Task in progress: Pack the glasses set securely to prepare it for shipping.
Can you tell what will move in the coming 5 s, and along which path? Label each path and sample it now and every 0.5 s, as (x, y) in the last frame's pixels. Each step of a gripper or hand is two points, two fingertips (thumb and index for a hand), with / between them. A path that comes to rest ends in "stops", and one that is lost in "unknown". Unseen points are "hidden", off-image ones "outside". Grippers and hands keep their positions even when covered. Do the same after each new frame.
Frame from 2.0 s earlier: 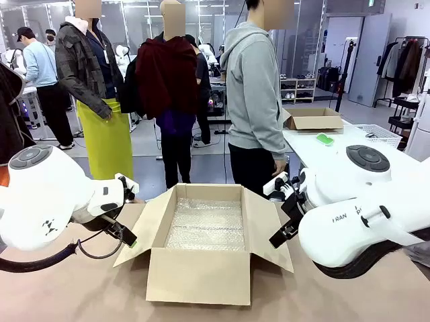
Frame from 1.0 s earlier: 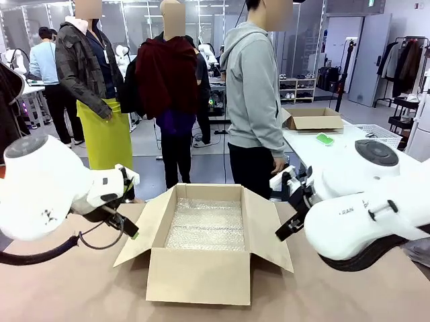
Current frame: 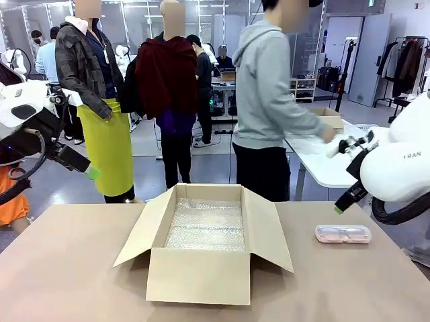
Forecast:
pink glasses case: (343, 234) (343, 234) (343, 234) (343, 234) (343, 234) (343, 234) (342, 234) (342, 220) (324, 194) (277, 179) (228, 182)
green glasses case: hidden hidden hidden (314, 109) (311, 108) (308, 110) (304, 111) (299, 113) (299, 112) hidden hidden
hand on the left: (333, 132)/(335, 139) outside outside (314, 102)/(316, 107) (312, 100)/(313, 106) (310, 103)/(312, 109) (304, 106)/(305, 112) (297, 108)/(298, 115) (296, 107)/(298, 113) outside outside
hand on the right: outside outside outside (300, 113)/(301, 117) (295, 111)/(298, 117) (292, 112)/(295, 119) (290, 113)/(294, 119) (287, 115)/(292, 120) (286, 115)/(291, 119) outside outside
robot's right gripper: (359, 196)/(338, 211) (348, 196)/(344, 217) (348, 197)/(346, 217) (341, 209)/(351, 227) (339, 220)/(349, 236) (339, 231)/(349, 246) (340, 238)/(345, 246) (338, 224)/(343, 235) (324, 197)/(326, 207) (270, 176)/(268, 186) (225, 181)/(221, 191)

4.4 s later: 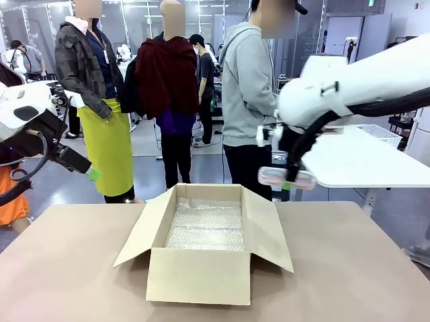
pink glasses case: (287, 178) (238, 182) (215, 198) (213, 211) stops
green glasses case: hidden hidden (269, 116) (254, 120) (232, 124) (249, 127) (267, 126) hidden hidden (262, 130) (263, 131)
hand on the left: outside outside (263, 118)/(263, 129) (248, 120)/(252, 130) outside (240, 126)/(244, 135) (261, 123)/(256, 136) outside outside (255, 126)/(250, 142) (256, 126)/(252, 142)
hand on the right: outside outside (269, 109)/(272, 121) (255, 114)/(256, 128) (240, 125)/(236, 131) (249, 117)/(251, 134) (270, 117)/(269, 132) (270, 125)/(269, 138) (268, 126)/(266, 140) (264, 121)/(262, 138) (265, 121)/(263, 139)
robot's right gripper: (283, 178)/(282, 188) (232, 179)/(228, 190) (213, 197)/(209, 207) (215, 211)/(211, 222) (213, 203)/(208, 218) (214, 205)/(210, 219) (214, 205)/(210, 219) (216, 199)/(212, 213) (248, 174)/(236, 184) (309, 192)/(287, 195) (343, 196)/(316, 195)

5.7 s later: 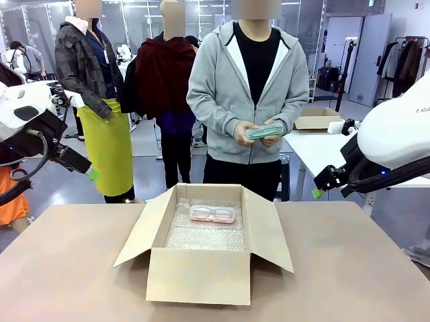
green glasses case: (264, 131) (272, 132) (281, 132) (287, 132) (290, 131) (294, 134) (298, 136) (304, 143) (306, 180) (323, 196) (334, 218)
hand on the left: (257, 127)/(253, 142) (265, 127)/(260, 143) (275, 128)/(270, 143) (281, 127)/(276, 142) (284, 126)/(279, 141) (289, 130)/(288, 142) (294, 134)/(297, 143) (301, 142)/(306, 150) (302, 177)/(308, 187) (315, 191)/(323, 203) (326, 213)/(334, 225)
hand on the right: (266, 121)/(264, 139) (274, 122)/(272, 140) (283, 123)/(281, 140) (290, 123)/(287, 139) (293, 122)/(290, 139) (296, 125)/(293, 143) (300, 127)/(296, 146) (299, 133)/(301, 148) (294, 147)/(295, 155) (296, 145)/(297, 154) (301, 144)/(298, 153)

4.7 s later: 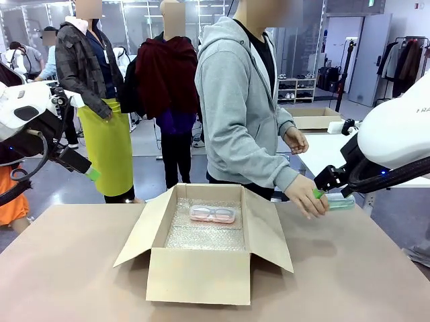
green glasses case: (330, 202) (335, 225) (336, 236) stops
hand on the left: (320, 197)/(329, 209) (327, 220)/(336, 232) (328, 220)/(338, 230) (318, 193)/(328, 200) (299, 160)/(305, 167) (308, 155)/(315, 160) (306, 146)/(309, 153) outside outside outside outside
hand on the right: (298, 144)/(298, 153) (301, 143)/(298, 152) (298, 141)/(296, 149) (297, 137)/(296, 145) (301, 132)/(304, 138) (301, 130)/(304, 135) (299, 131)/(303, 135) outside outside outside outside
robot's right gripper: (342, 196)/(316, 196) (342, 196)/(316, 196) (342, 196)/(316, 196) (343, 196)/(316, 196) (355, 191)/(333, 198) (343, 189)/(324, 194) (338, 190)/(333, 200) (345, 192)/(351, 205) (342, 194)/(349, 208) (336, 215)/(344, 231) (334, 229)/(341, 245)

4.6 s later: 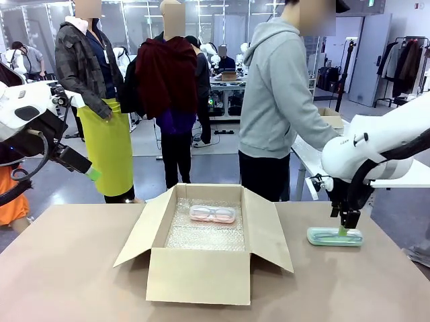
green glasses case: (335, 237) (334, 236) (333, 234) (333, 223) (323, 185) (272, 181) (237, 198) (213, 215) (214, 228) (215, 238) (216, 239)
shallow brown cardboard box: (312, 119) (312, 119) (311, 119) (302, 123) (299, 125) (323, 129) (328, 134) (327, 137) hidden hidden (327, 137)
hand on the left: outside outside outside (322, 162)/(319, 169) (322, 157)/(322, 164) (338, 147)/(342, 157) outside (327, 76)/(332, 74) outside outside outside
hand on the right: outside outside (320, 121)/(327, 116) (293, 122)/(298, 119) (282, 117)/(287, 115) outside outside outside outside outside outside
robot's right gripper: (335, 218)/(343, 234) (334, 229)/(341, 246) (334, 235)/(339, 245) (334, 224)/(340, 236) (326, 180)/(329, 191) (274, 182)/(272, 192) (227, 192)/(223, 202) (219, 216)/(214, 226) (219, 229)/(216, 241) (219, 230)/(217, 244) (221, 223)/(220, 240)

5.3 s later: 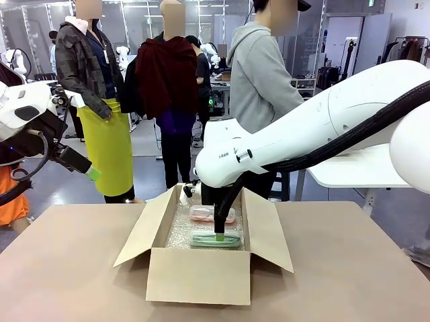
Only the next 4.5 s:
hand on the left: outside outside outside outside (322, 127)/(327, 135) (325, 136)/(329, 144) (328, 136)/(333, 144) stops
robot's left gripper: (98, 178)/(78, 168) (98, 178)/(78, 168) (98, 178)/(78, 168) (105, 176)/(86, 172) (108, 166)/(91, 173) (117, 181)/(104, 193) (121, 189)/(107, 201) (119, 191)/(105, 204) (121, 208)/(110, 223) (131, 217)/(121, 234)
robot's right gripper: (221, 223)/(219, 240) (220, 223)/(219, 240) (220, 223)/(219, 240) (224, 207)/(220, 223) (271, 171)/(256, 185) (340, 189)/(315, 198) (351, 192)/(325, 200) stops

